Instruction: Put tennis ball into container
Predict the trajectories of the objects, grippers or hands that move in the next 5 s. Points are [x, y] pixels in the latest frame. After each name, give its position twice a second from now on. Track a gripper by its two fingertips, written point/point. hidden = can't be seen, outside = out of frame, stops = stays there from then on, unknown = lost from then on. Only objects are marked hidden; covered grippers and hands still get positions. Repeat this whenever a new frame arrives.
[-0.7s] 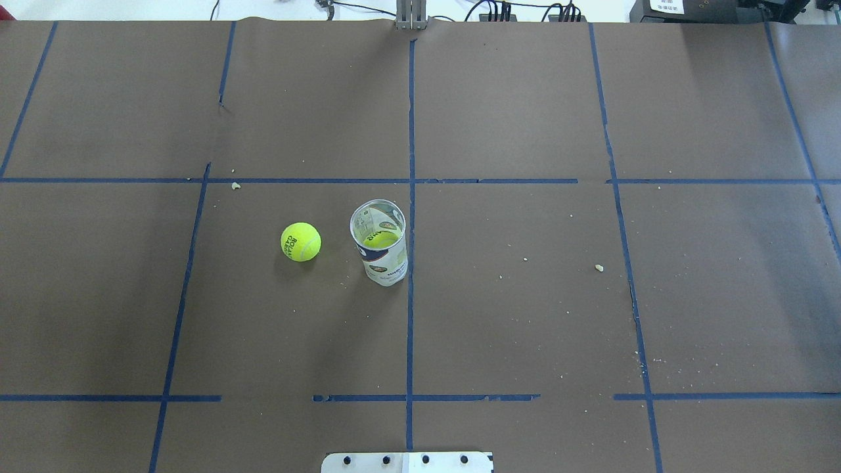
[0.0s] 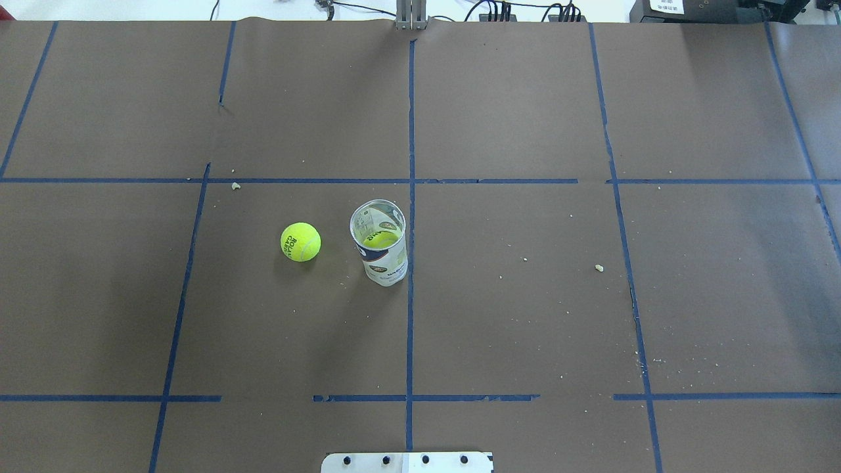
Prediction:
yellow tennis ball: [301, 242] [301, 242] [301, 242] [301, 242] [301, 242] [301, 242] [300, 242] [298, 239] [272, 186] [286, 159] [336, 181]
robot's left gripper: outside outside/[4, 100] [109, 149]/[169, 150] [207, 200]/[257, 202] [254, 245]/[303, 243] [270, 245]/[317, 243] [283, 245]/[317, 243] [281, 236]/[314, 234] [252, 185]/[294, 183] [269, 163]/[317, 155] [334, 198]/[380, 189]

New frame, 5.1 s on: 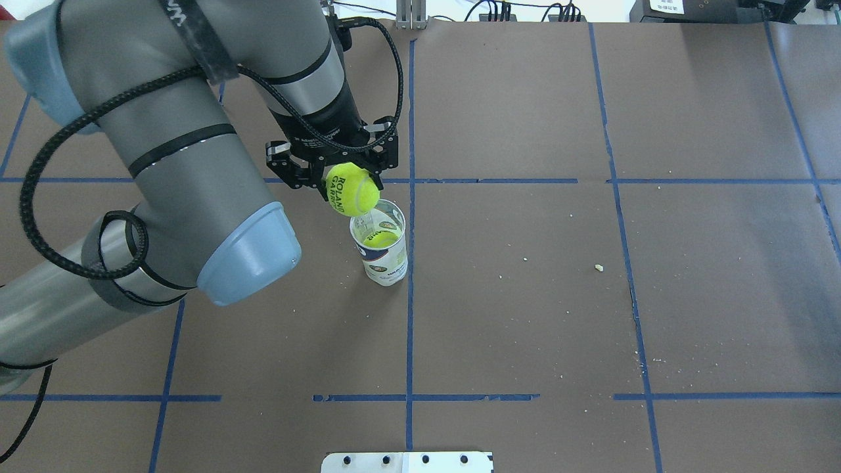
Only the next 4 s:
yellow tennis ball: [352, 189] [370, 208] [377, 230] stops
robot's left gripper: [340, 202]/[385, 193] [350, 215]/[394, 206] [341, 218]/[404, 206] [320, 212]/[385, 200] [188, 109]/[252, 110] outside/[11, 82] outside outside outside

